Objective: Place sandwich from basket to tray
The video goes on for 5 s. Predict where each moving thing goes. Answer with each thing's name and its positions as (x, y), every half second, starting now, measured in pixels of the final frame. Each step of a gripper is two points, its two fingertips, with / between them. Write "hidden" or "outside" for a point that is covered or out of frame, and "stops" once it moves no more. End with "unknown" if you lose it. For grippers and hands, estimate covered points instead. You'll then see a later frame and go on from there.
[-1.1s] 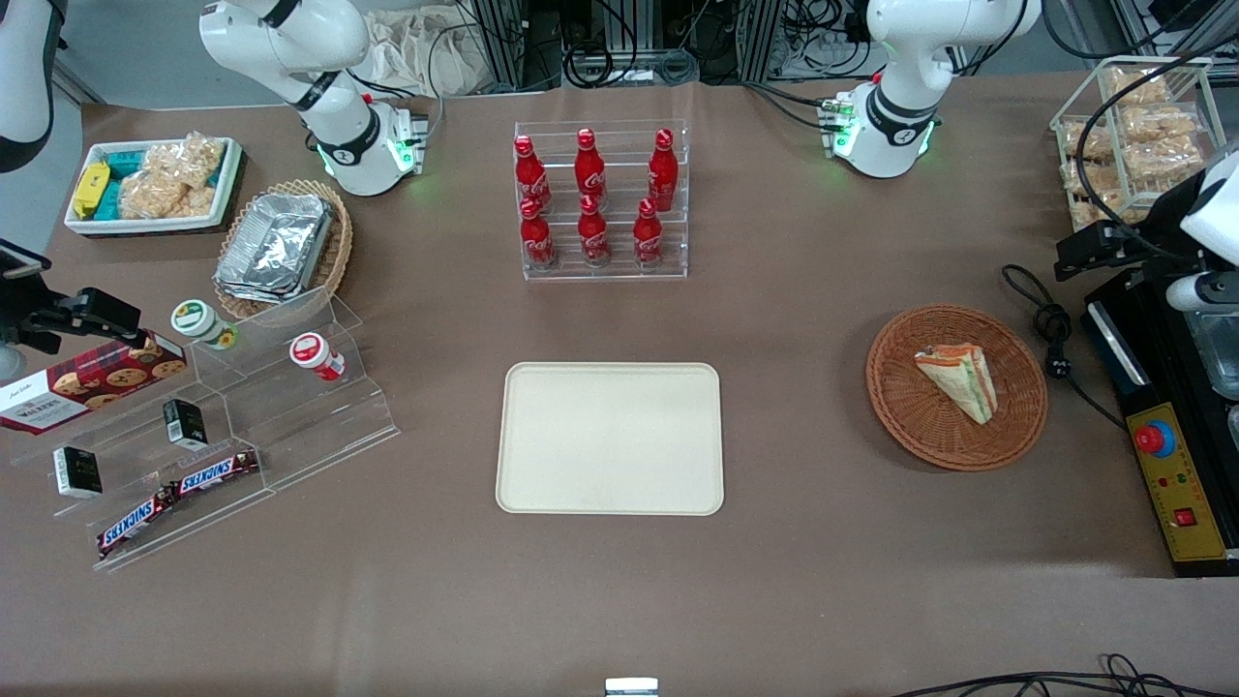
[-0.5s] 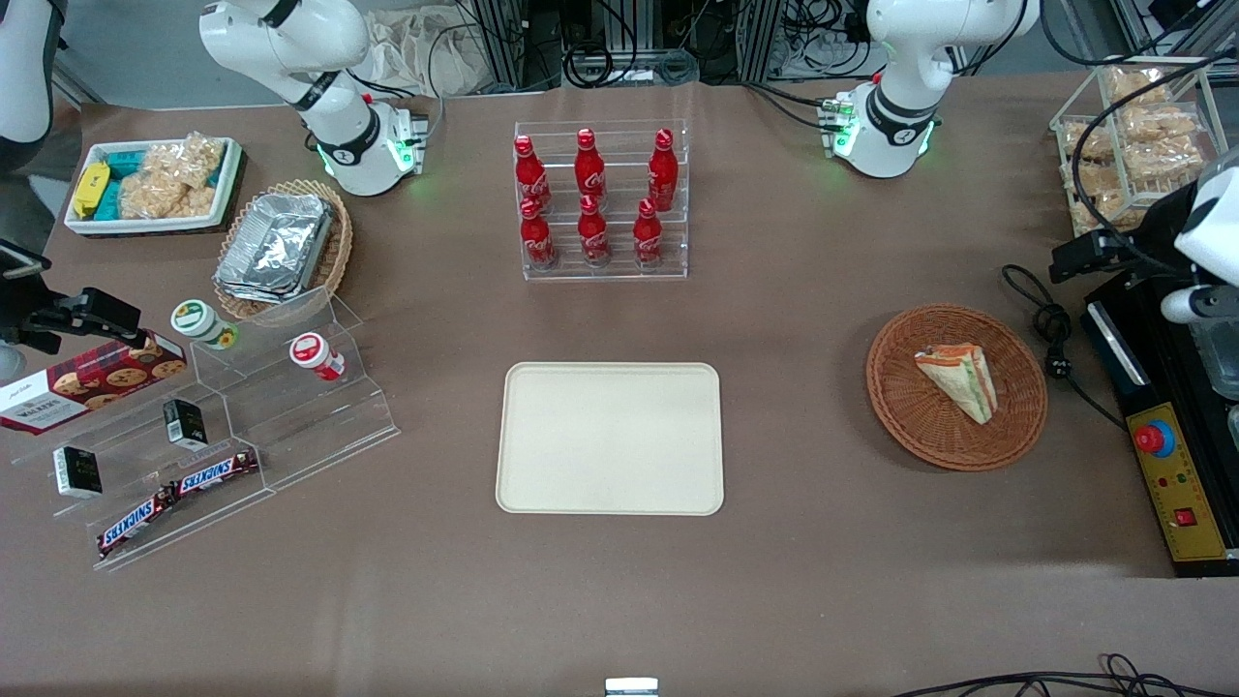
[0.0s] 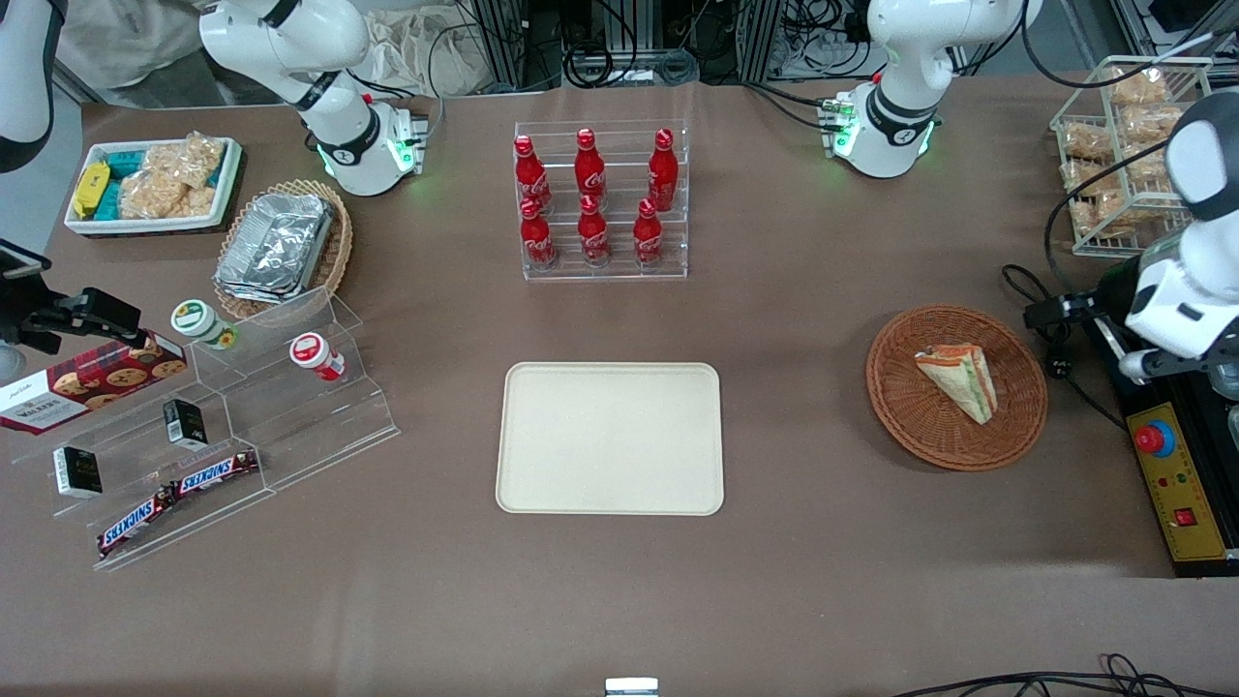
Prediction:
wrapped triangular sandwich: (960, 378) (960, 378) (960, 378) (962, 377) (975, 358) (798, 355) (719, 384) (698, 397) stops
gripper: (1029, 331)/(1091, 319) (985, 378)/(1031, 355) (946, 395)/(984, 367) (944, 388)/(961, 378) (966, 355)/(978, 351) (786, 333)/(799, 333) (693, 366)/(705, 368) (682, 393)/(700, 396) (672, 413)/(727, 410) (779, 379)/(842, 366) (956, 293)/(1028, 283)

